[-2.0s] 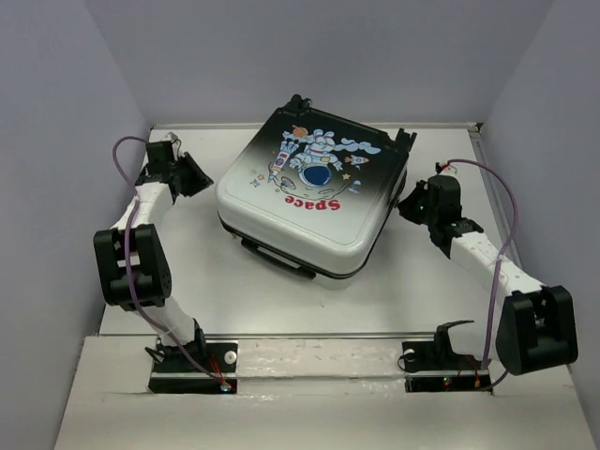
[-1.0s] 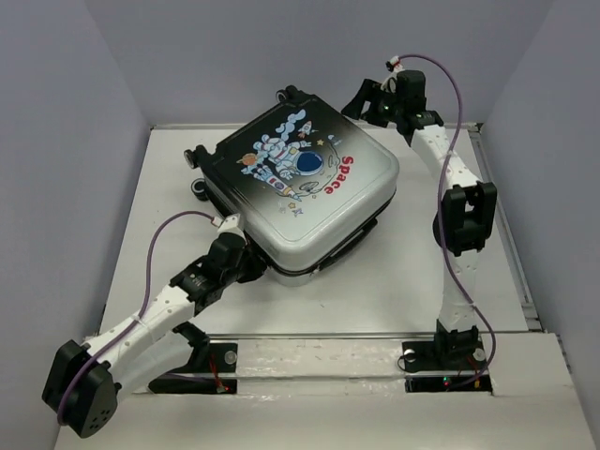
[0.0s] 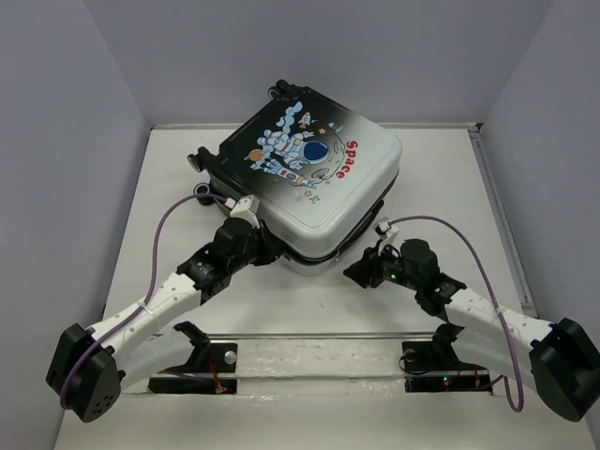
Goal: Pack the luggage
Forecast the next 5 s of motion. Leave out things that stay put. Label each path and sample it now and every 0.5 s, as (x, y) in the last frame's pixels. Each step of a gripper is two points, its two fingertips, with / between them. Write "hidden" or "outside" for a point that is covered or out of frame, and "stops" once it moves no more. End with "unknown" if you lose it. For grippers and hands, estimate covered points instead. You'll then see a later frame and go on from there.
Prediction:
space-print suitcase: (301, 176) (301, 176) (301, 176) (301, 176) (308, 172) (314, 168) (313, 168) (313, 169) (300, 179) (301, 195) (337, 197)
robot's left gripper: (284, 246)/(285, 245) (284, 246)/(286, 245) (284, 245)/(286, 245) (286, 244)/(288, 244) (304, 244)/(305, 243) (242, 192)/(267, 183) (216, 157)/(232, 138) (228, 135)/(234, 123) (193, 162)/(199, 148) (200, 209)/(209, 198) (245, 222)/(257, 215)
robot's right gripper: (341, 271)/(347, 267) (335, 260)/(343, 254) (328, 253)/(333, 248) (330, 255)/(330, 255) (324, 270)/(324, 270) (312, 262)/(312, 262) (312, 268)/(312, 268) (311, 270)/(311, 270) (308, 271)/(308, 271) (321, 293)/(321, 293) (254, 290)/(254, 290)

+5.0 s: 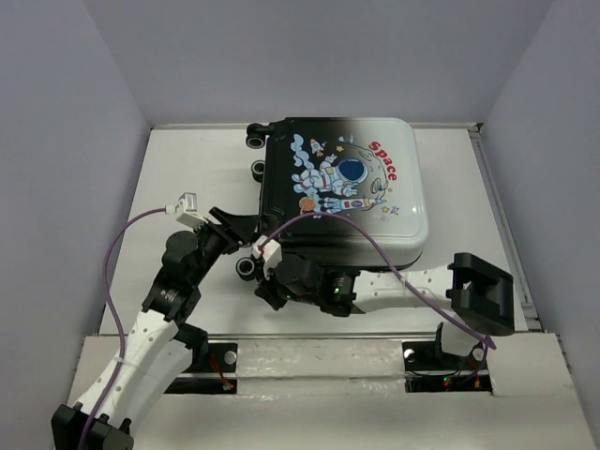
space-print suitcase: (337, 197) (336, 194) (336, 193) (307, 179) (296, 175) (294, 174) (294, 174) (294, 174) (295, 173) (302, 166) (309, 161)
robot's left gripper: (245, 222)/(257, 215) (246, 223)/(258, 217) (248, 223)/(259, 219) (259, 228)/(269, 225) (263, 229)/(273, 226) (263, 230)/(272, 226) (263, 230)/(272, 225) (263, 230)/(272, 225) (266, 229)/(275, 223) (295, 223)/(305, 217) (320, 209)/(334, 202)
robot's right gripper: (254, 290)/(254, 290) (329, 254)/(352, 243) (407, 174)/(436, 181) (356, 124)/(373, 129) (358, 115)/(378, 114) (372, 232)/(382, 231) (367, 213)/(375, 211) (368, 203)/(369, 203) (349, 216)/(349, 216) (292, 253)/(292, 253) (295, 229)/(295, 229)

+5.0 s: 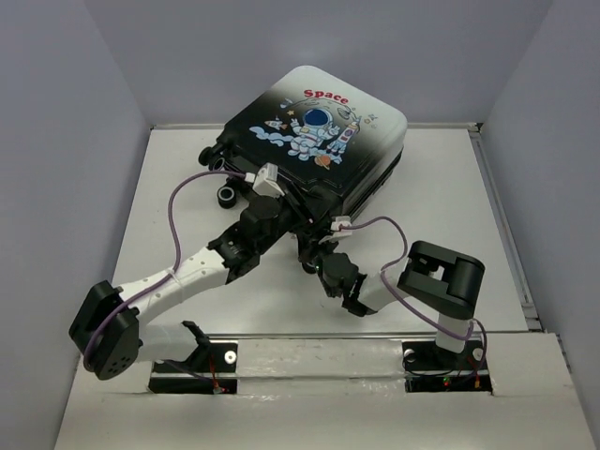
space-print suitcase: (308, 160) (310, 163) (310, 163) (310, 163) (316, 162) (302, 158) (301, 167) (306, 169) (313, 168) (290, 161) (278, 159)
robot's left gripper: (318, 209)/(333, 202) (215, 152)/(245, 146) (200, 178)/(230, 172) (213, 162)/(229, 162) (228, 164)/(240, 165) (287, 206)/(288, 206) (299, 233)/(303, 234) (352, 247)/(361, 251) (398, 226)/(400, 226) (309, 207)/(328, 209) (223, 208)/(248, 204)
robot's right gripper: (294, 230)/(294, 230) (308, 241)/(308, 241) (313, 244)/(313, 244) (312, 244)/(312, 244) (314, 239)/(314, 239) (285, 231)/(285, 231) (322, 252)/(322, 252) (340, 256)/(340, 256) (347, 252)/(347, 252) (311, 257)/(311, 257) (327, 260)/(332, 259)

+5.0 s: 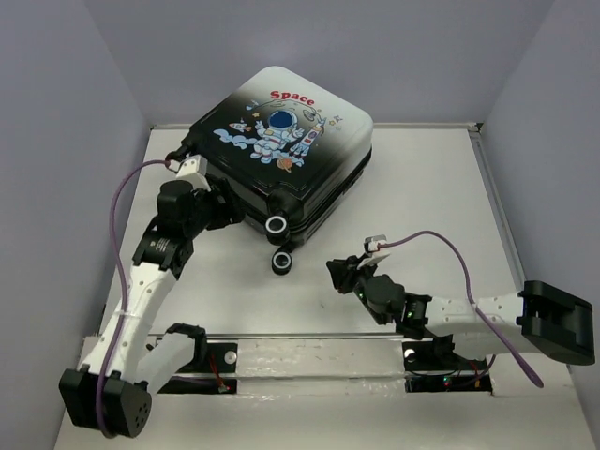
space-print suitcase: (277, 159) (279, 159) (311, 155) (323, 153) (323, 153) (323, 153) (320, 159) (317, 165) (315, 167) (318, 170) (331, 168)
robot's left gripper: (223, 208)/(248, 204) (292, 219)/(311, 222) (385, 211)/(410, 217) (306, 200)/(335, 212) (244, 209)/(274, 209) (261, 203)/(274, 201) (265, 209)/(279, 204) (270, 224)/(281, 218) (274, 229)/(285, 223) (278, 233)/(290, 226) (306, 232)/(316, 223)
robot's right gripper: (327, 260)/(332, 259) (320, 266)/(335, 262) (334, 259)/(356, 254) (334, 265)/(357, 260) (334, 264)/(358, 259) (336, 264)/(359, 260) (368, 226)/(383, 227) (369, 221)/(385, 222) (372, 219)/(375, 219) (356, 229)/(357, 229) (282, 249)/(283, 249)

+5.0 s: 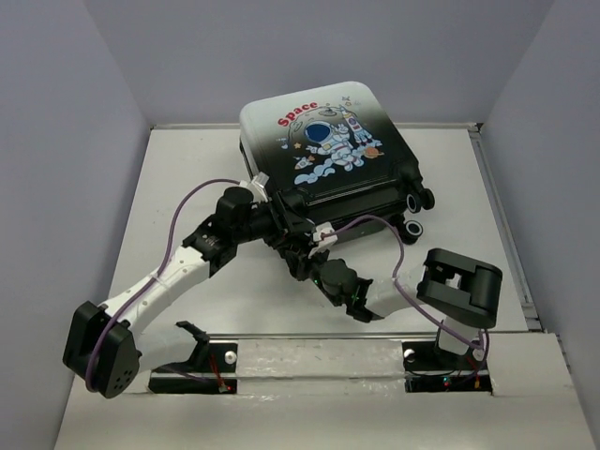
space-print suitcase: (331, 169) (332, 158) (328, 173) (328, 178) (328, 175) (328, 173) (328, 172) (328, 172) (328, 172) (330, 182) (331, 182)
robot's left gripper: (306, 233)/(316, 225) (313, 204)/(322, 193) (312, 229)/(318, 219) (301, 233)/(311, 224) (291, 231)/(302, 222) (274, 227)/(286, 219) (255, 255)/(261, 252) (264, 243)/(277, 242) (280, 241)/(282, 241) (263, 238)/(263, 238) (254, 229)/(257, 228)
robot's right gripper: (284, 251)/(285, 251) (264, 221)/(265, 221) (272, 282)/(291, 270) (289, 272)/(315, 258) (270, 243)/(296, 229) (271, 228)/(288, 220) (274, 226)/(291, 217) (273, 227)/(291, 218) (271, 229)/(288, 220) (288, 238)/(304, 228) (289, 249)/(304, 238)

